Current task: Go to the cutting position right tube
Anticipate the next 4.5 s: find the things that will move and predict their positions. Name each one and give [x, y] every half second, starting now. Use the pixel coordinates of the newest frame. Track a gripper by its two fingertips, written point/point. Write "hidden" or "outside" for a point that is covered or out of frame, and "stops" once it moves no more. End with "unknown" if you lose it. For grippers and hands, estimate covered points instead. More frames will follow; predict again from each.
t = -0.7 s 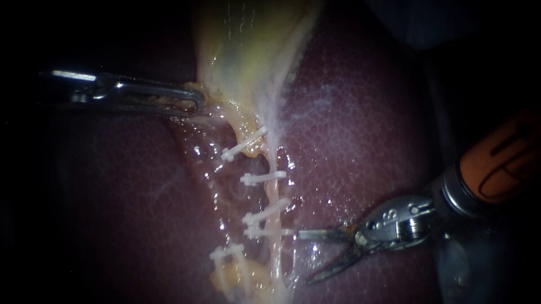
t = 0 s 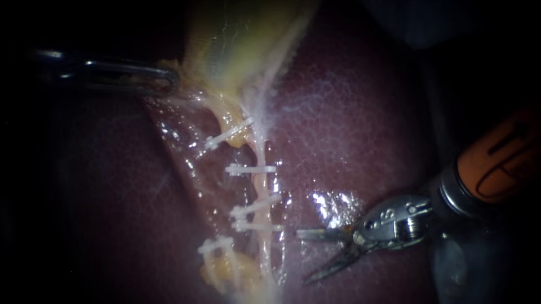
pale tube with white clips: [262, 201] [261, 201] [261, 200] [260, 200] [260, 200] [259, 200] [255, 200] [249, 199] stops
right gripper: [297, 233]/[303, 282] [291, 208]/[293, 250] [286, 183]/[282, 218] [279, 173]/[269, 201] [268, 183]/[256, 203] [252, 185]/[243, 201] [225, 183]/[230, 199] [203, 183]/[222, 200] [192, 181]/[216, 199] [188, 176]/[217, 195]

